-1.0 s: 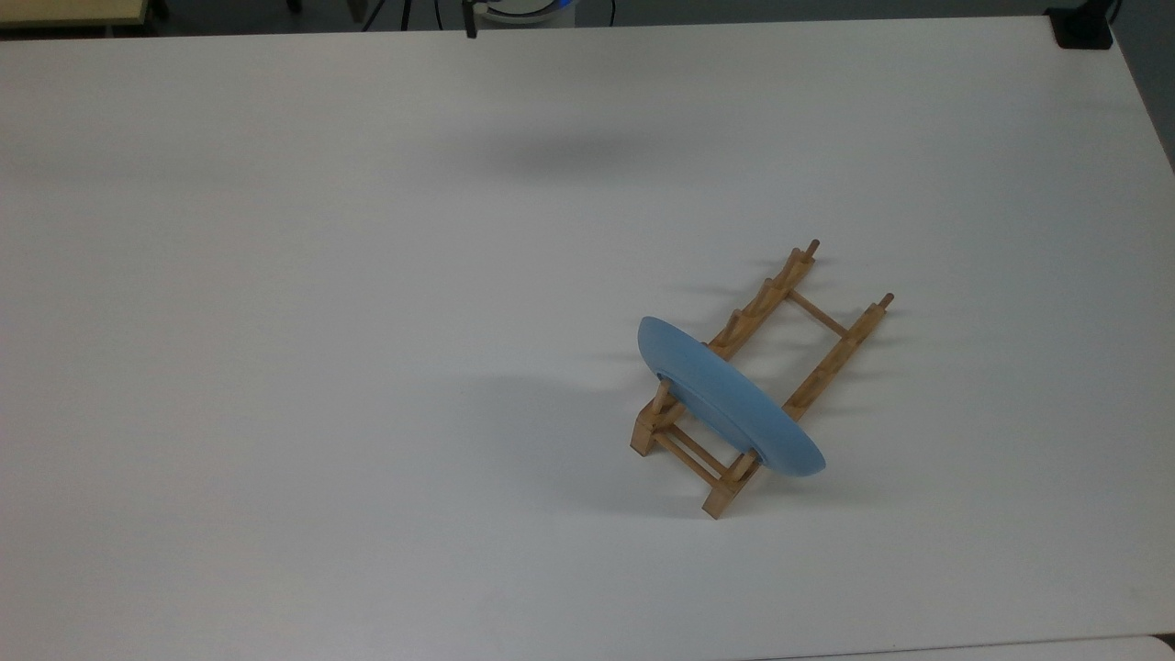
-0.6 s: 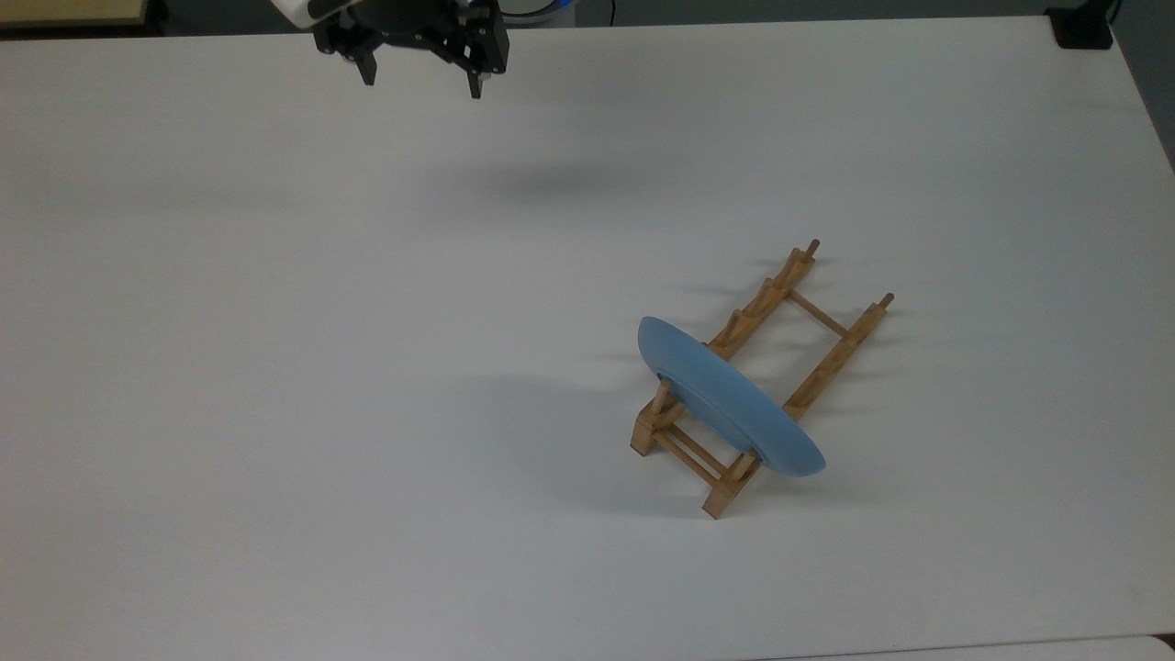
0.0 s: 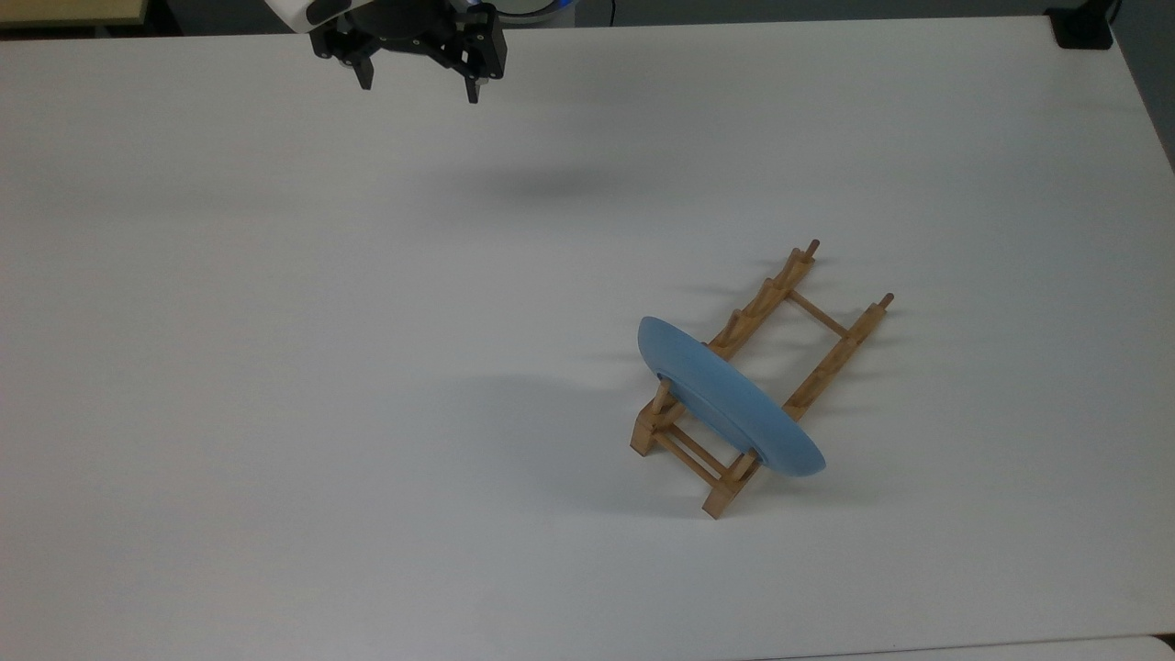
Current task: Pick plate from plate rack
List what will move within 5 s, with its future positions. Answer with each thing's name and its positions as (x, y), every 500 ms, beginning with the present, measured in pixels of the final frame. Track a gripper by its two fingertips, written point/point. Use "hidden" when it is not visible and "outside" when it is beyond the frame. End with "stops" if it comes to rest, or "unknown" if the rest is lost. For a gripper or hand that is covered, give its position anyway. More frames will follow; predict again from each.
blue plate: (731, 397) (731, 397) (731, 397) (731, 397) (731, 397) (731, 397) (731, 397) (731, 397) (732, 397) (745, 407) (768, 399)
gripper: (374, 82)/(472, 94) (378, 94)/(475, 110) (385, 129)/(481, 145) (358, 147)/(454, 169) (387, 165)/(492, 183) (495, 229)/(609, 238) (607, 311)/(704, 324) (640, 343)/(709, 355) (663, 350)/(699, 356) (681, 353)/(692, 355) (687, 338)/(694, 339)

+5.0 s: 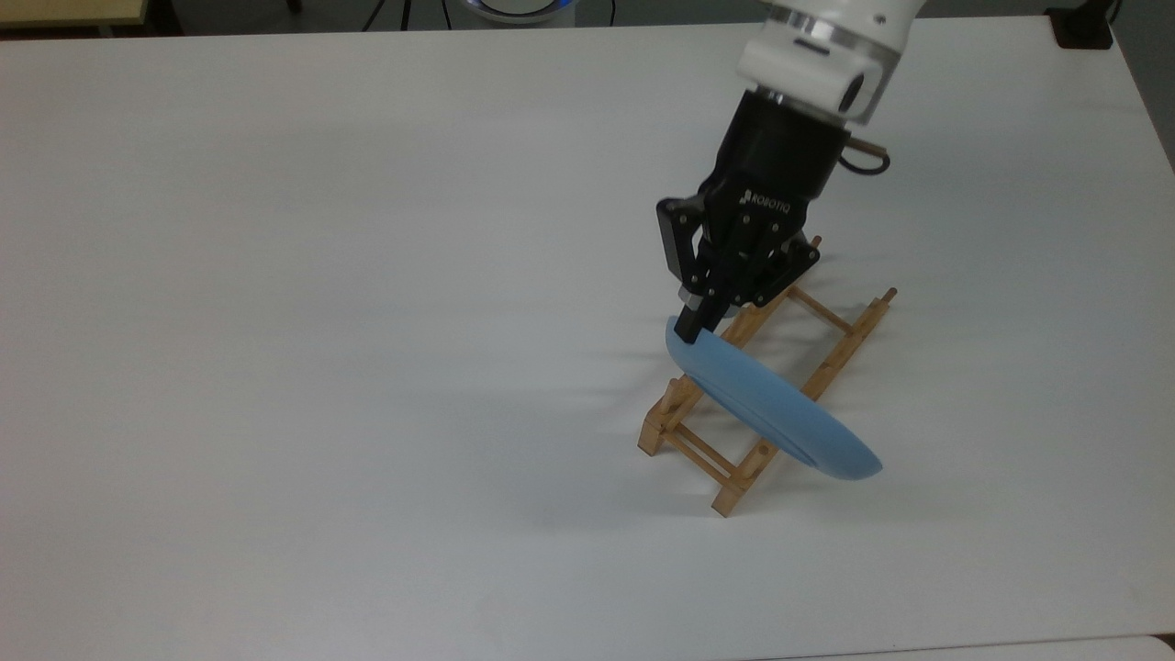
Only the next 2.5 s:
blue plate: (771, 400) (708, 369) (554, 307) (434, 256) (418, 244) (417, 242)
gripper: (687, 340)/(694, 341) (610, 280)/(620, 284) (446, 242)/(454, 244) (339, 232)/(345, 233) (332, 233)/(337, 233) (278, 217)/(343, 218)

